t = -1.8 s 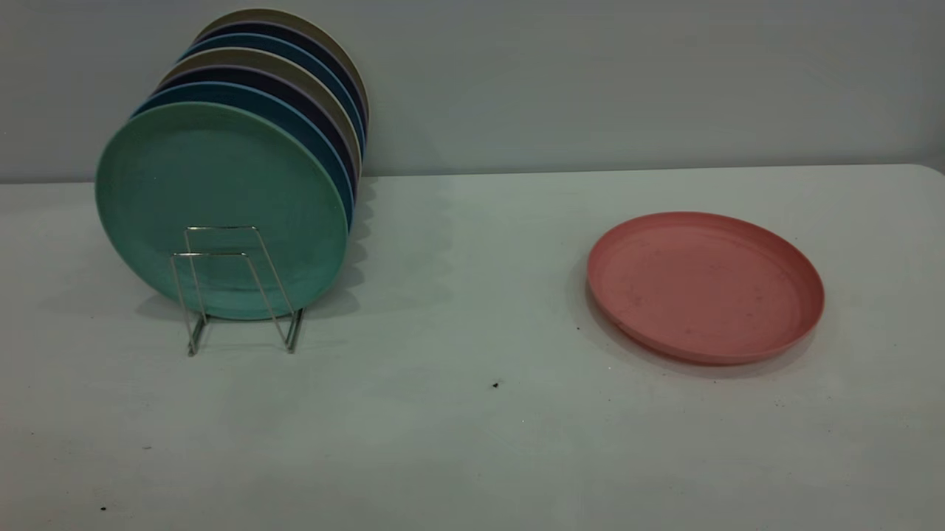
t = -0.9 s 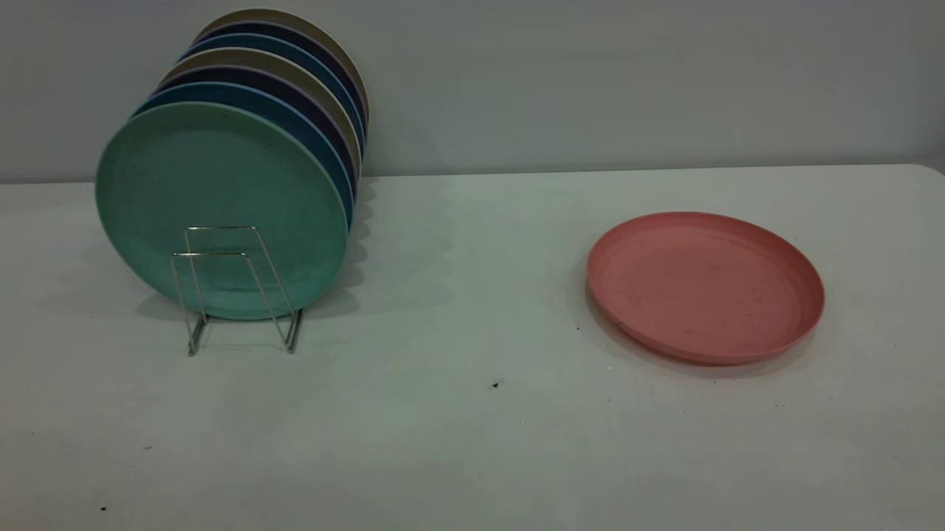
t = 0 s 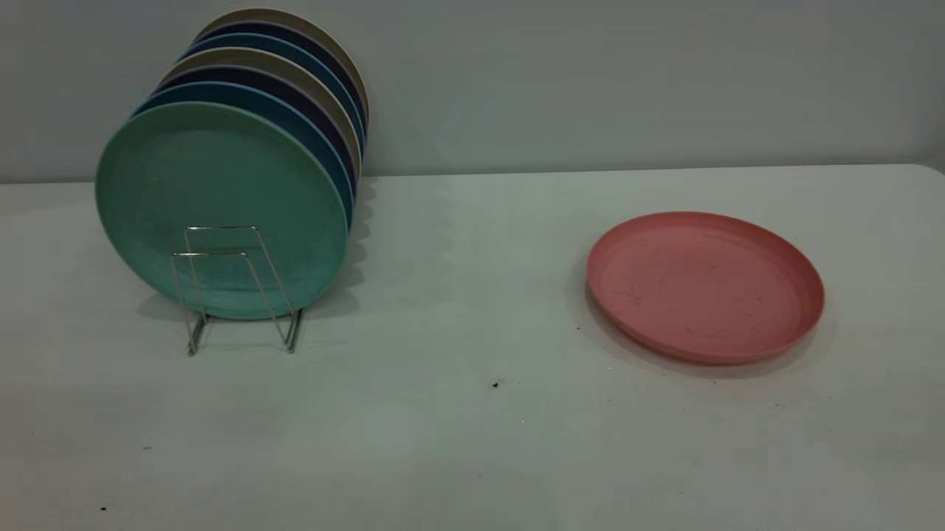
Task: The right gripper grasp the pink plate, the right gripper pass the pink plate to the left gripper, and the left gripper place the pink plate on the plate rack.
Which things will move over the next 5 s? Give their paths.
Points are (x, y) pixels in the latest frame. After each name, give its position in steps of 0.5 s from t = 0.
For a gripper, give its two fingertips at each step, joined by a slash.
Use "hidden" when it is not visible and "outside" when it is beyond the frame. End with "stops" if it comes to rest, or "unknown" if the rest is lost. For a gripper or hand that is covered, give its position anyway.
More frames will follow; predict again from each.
pink plate: (706, 288) (706, 288) (706, 288) (706, 288) (706, 288) (706, 288) (704, 292) (706, 270) (713, 227) (635, 142) (573, 164)
robot's left gripper: outside outside outside outside outside outside outside outside outside outside/(14, 30) (163, 100)/(177, 50)
robot's right gripper: outside outside (897, 154)/outside (842, 236)/(901, 237) (790, 267)/(842, 271) (795, 285)/(837, 289) (801, 306)/(820, 309) (817, 233)/(819, 233) (827, 194)/(828, 194) (755, 130)/(756, 132) (697, 140)/(698, 141)

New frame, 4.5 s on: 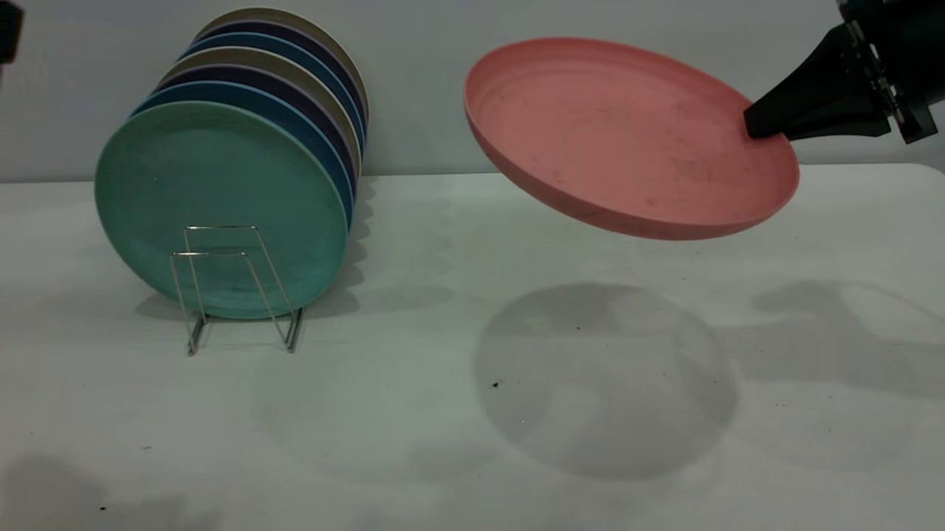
pink plate: (632, 139) (573, 164) (577, 180) (544, 207) (486, 241) (467, 258) (475, 262) (483, 262) (484, 263) (458, 274) (421, 306)
robot's left gripper: outside/(18, 28) (166, 106)/(180, 57) (219, 177)/(231, 136) (273, 182)/(289, 143) (339, 202)/(357, 164) (353, 195)/(362, 170) (354, 223)/(363, 197) (356, 226)/(362, 205) (353, 237)/(358, 222) (336, 253)/(339, 248) (318, 266)/(322, 262)
robot's right gripper: (754, 130)/(755, 131) (696, 140)/(697, 141) (701, 150)/(702, 151) (684, 156)/(685, 157) (612, 179)/(613, 180) (596, 183)/(597, 184) (593, 178)/(597, 181) (581, 167)/(594, 181) (575, 160)/(589, 176) (569, 153)/(588, 172) (574, 149)/(610, 175)

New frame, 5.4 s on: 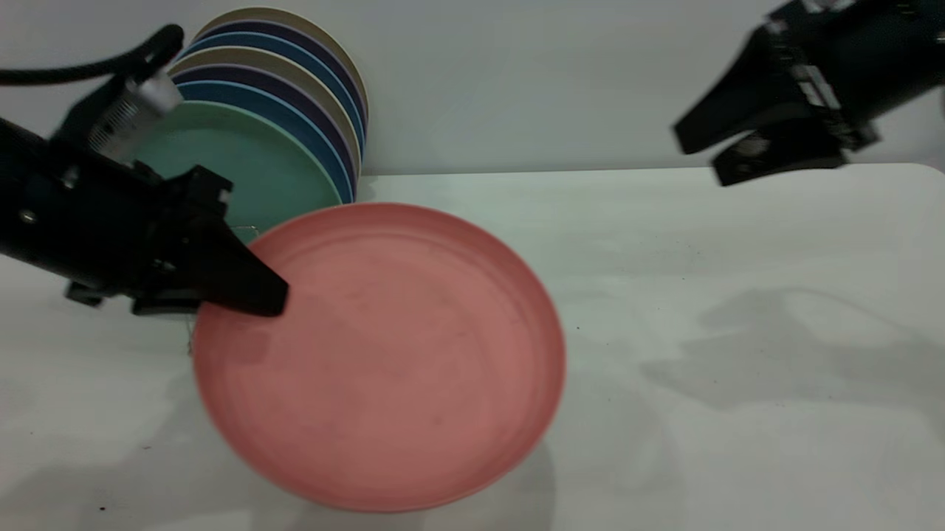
pink plate: (380, 357) (230, 353) (87, 295) (60, 200) (102, 152) (119, 136) (136, 120) (137, 112) (141, 109) (162, 128) (175, 155)
robot's left gripper: (274, 300)/(278, 298) (180, 243)/(184, 243) (47, 140)/(50, 143) (64, 58)/(61, 65) outside outside (155, 1)/(155, 8) outside/(154, 5) outside (190, 13)/(188, 20) (197, 28)/(196, 35)
robot's right gripper: (687, 141)/(719, 172) (752, 195)/(780, 223) (752, 196)/(781, 225) (752, 195)/(782, 224) (752, 195)/(782, 224) (752, 196)/(784, 226) (757, 202)/(789, 231) stops

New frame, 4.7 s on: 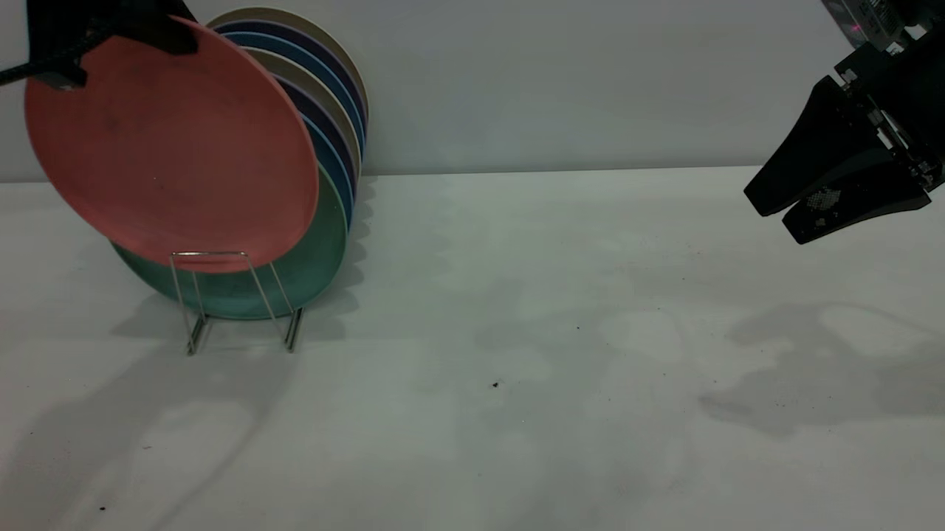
pink plate: (171, 145) (178, 163) (187, 189) (224, 226) (223, 229) (207, 236) stops
robot's left gripper: (196, 28)/(195, 34) (204, 54)/(203, 60) (213, 85)/(212, 91) (214, 82)/(212, 108) (210, 60)/(210, 97) outside/(154, 2) outside outside outside outside outside
robot's right gripper: (757, 202)/(790, 230) (761, 208)/(794, 234) (762, 210)/(795, 235) (767, 216)/(801, 240) (767, 215)/(801, 240) (767, 215)/(802, 239) (814, 258)/(864, 281) outside outside outside outside

